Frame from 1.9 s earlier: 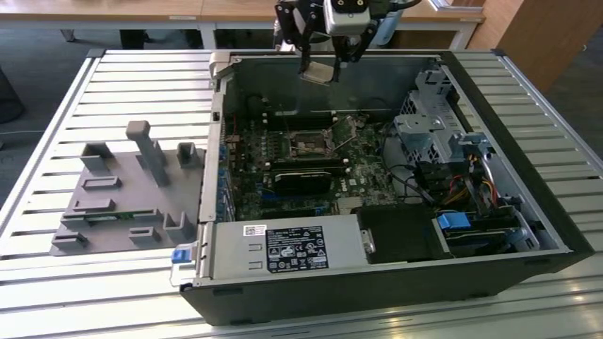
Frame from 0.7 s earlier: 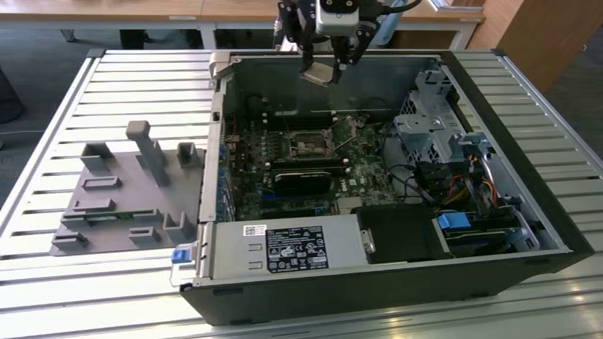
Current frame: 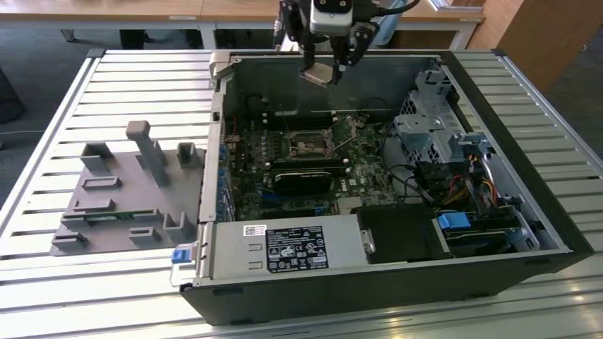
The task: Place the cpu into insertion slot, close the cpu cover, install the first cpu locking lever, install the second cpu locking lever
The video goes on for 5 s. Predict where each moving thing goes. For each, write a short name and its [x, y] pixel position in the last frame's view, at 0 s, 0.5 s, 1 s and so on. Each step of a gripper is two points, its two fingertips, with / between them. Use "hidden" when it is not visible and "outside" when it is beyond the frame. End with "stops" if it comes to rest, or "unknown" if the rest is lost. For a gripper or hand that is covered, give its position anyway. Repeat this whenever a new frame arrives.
gripper: [335, 101]/[310, 91] [335, 102]/[311, 91] [335, 103]/[312, 91] [335, 104]/[313, 91] [335, 105]/[314, 91] [335, 106]/[315, 91] [334, 107]/[317, 91] [334, 108]/[318, 91] stops

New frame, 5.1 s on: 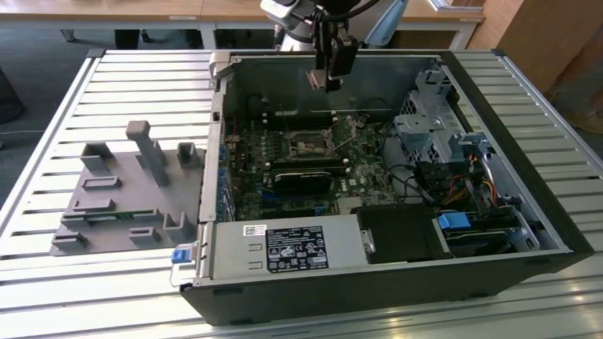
silver CPU chip: [318, 79] [318, 81] [318, 83] [318, 85] [317, 87] [317, 89] [317, 90] [316, 92] [316, 94] stops
gripper: [332, 111]/[322, 92] [331, 112]/[322, 93] [331, 114]/[322, 95] [331, 116]/[322, 97] [330, 118]/[323, 99] [330, 120]/[323, 101] [330, 121]/[323, 102] [329, 123]/[323, 104] [329, 125]/[323, 106] stops

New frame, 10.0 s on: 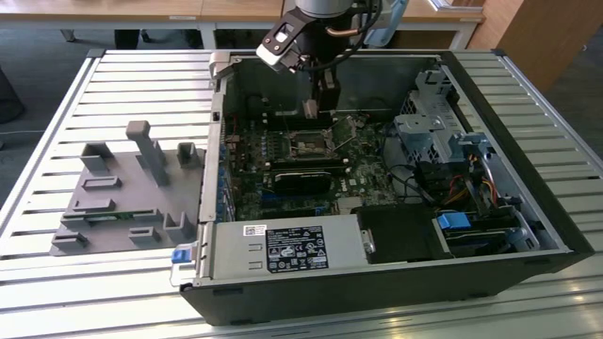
silver CPU chip: [312, 109] [312, 111] [312, 112] [311, 113] [311, 114] [311, 114] [311, 115] [311, 116] [310, 118] stops
gripper: [325, 138]/[319, 120] [325, 139]/[319, 121] [324, 140]/[319, 122] [324, 141]/[319, 123] [324, 142]/[318, 124] [324, 143]/[318, 125] [324, 144]/[318, 125] [324, 144]/[318, 126] [323, 147]/[318, 129] stops

